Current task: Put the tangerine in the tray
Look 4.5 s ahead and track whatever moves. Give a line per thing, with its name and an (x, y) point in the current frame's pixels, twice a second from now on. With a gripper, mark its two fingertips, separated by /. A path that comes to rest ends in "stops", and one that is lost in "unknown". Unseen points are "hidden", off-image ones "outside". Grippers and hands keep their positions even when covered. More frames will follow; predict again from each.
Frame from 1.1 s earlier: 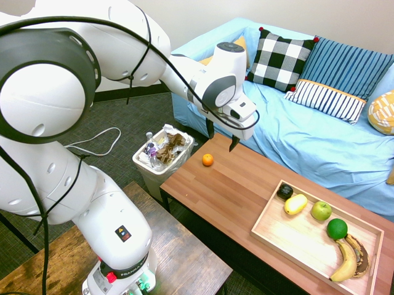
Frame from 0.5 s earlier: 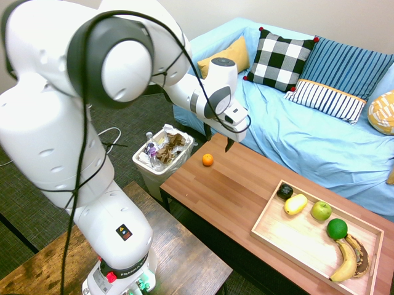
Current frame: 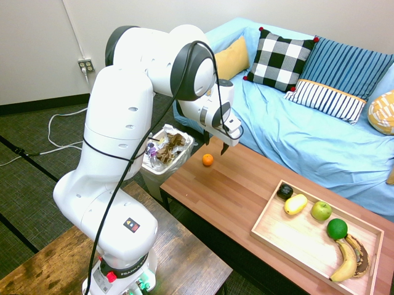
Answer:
orange tangerine: (207, 160) (207, 160) (207, 160) (208, 160) (213, 162) (248, 172) (283, 182) (294, 215) (290, 229) (290, 229)
robot gripper: (207, 145)/(222, 154) (201, 149)/(216, 158) (203, 155)/(217, 164) (203, 157)/(214, 164) (208, 159)/(217, 165) (244, 170)/(252, 176) (279, 181)/(288, 187) (291, 213)/(299, 221) (287, 227)/(294, 235) (287, 226)/(294, 235)

